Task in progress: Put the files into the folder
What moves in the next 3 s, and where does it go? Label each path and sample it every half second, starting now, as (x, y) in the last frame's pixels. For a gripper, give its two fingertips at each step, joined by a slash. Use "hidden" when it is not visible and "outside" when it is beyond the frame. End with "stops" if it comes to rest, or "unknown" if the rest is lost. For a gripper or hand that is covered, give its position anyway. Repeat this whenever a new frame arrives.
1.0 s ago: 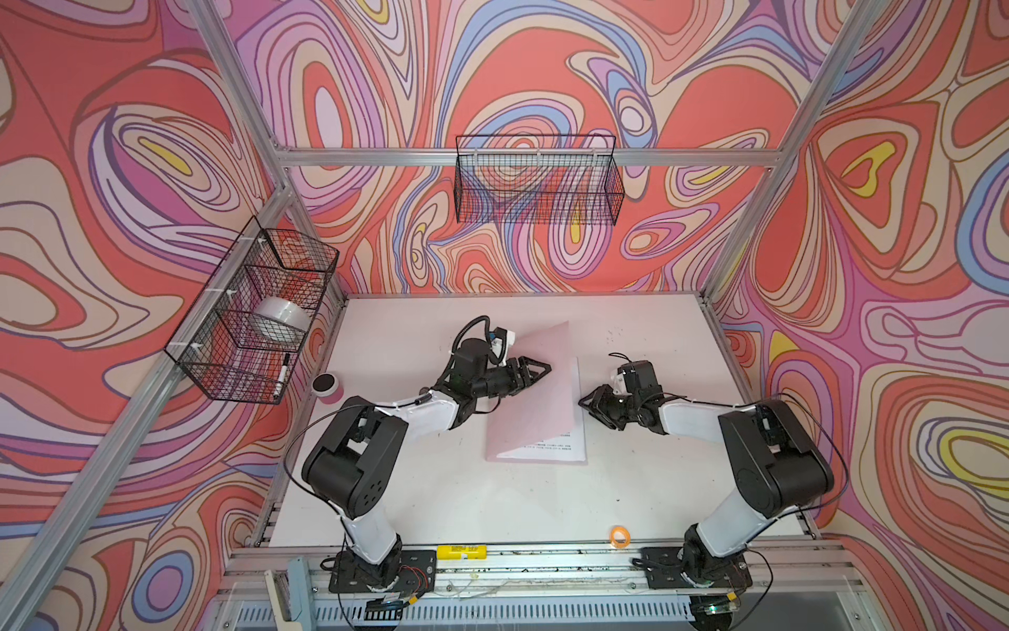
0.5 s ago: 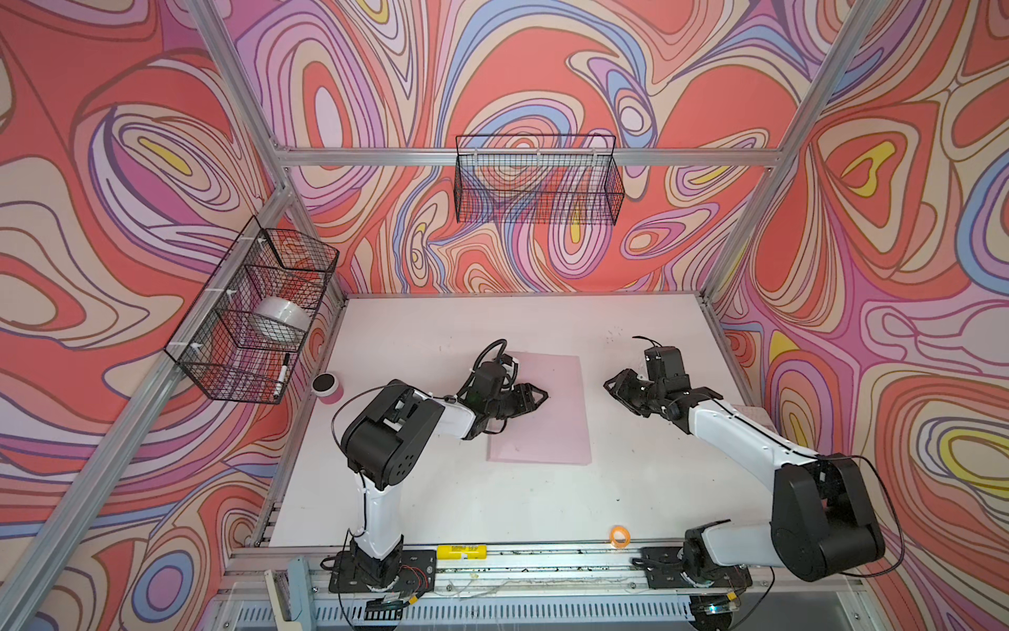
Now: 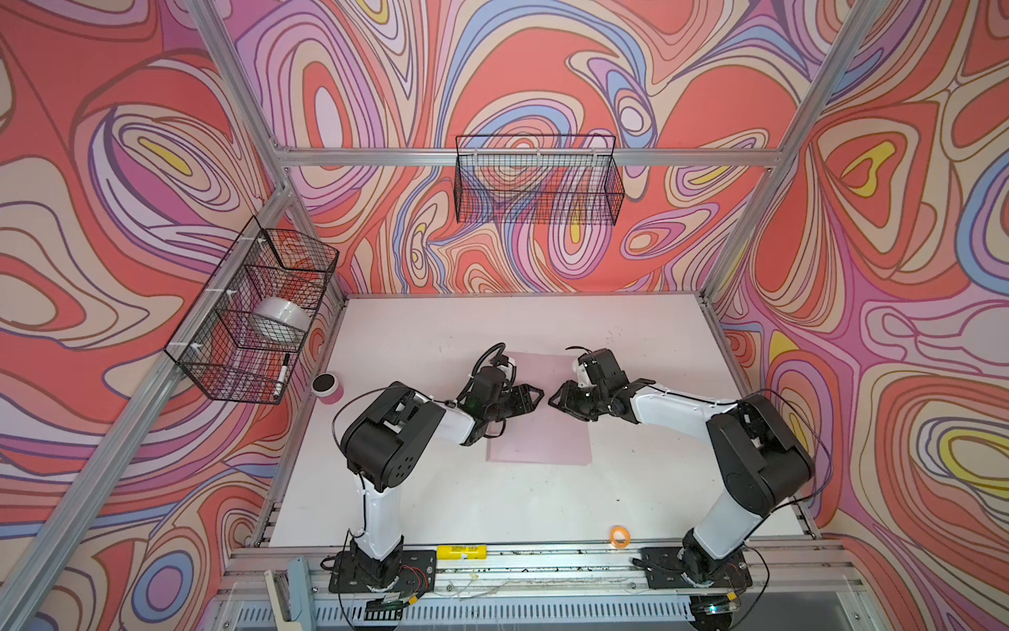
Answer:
robot's left gripper: (529, 397)/(542, 394) (519, 391)/(534, 389) (481, 371)/(514, 372) (413, 391)/(455, 397) (374, 399)/(414, 395) (370, 392)/(409, 384) (375, 385)/(413, 378)
robot's right gripper: (549, 402)/(560, 407) (542, 403)/(552, 409) (547, 375)/(558, 380) (585, 365)/(620, 371) (610, 364)/(651, 366) (643, 377)/(681, 382) (640, 363)/(677, 368)

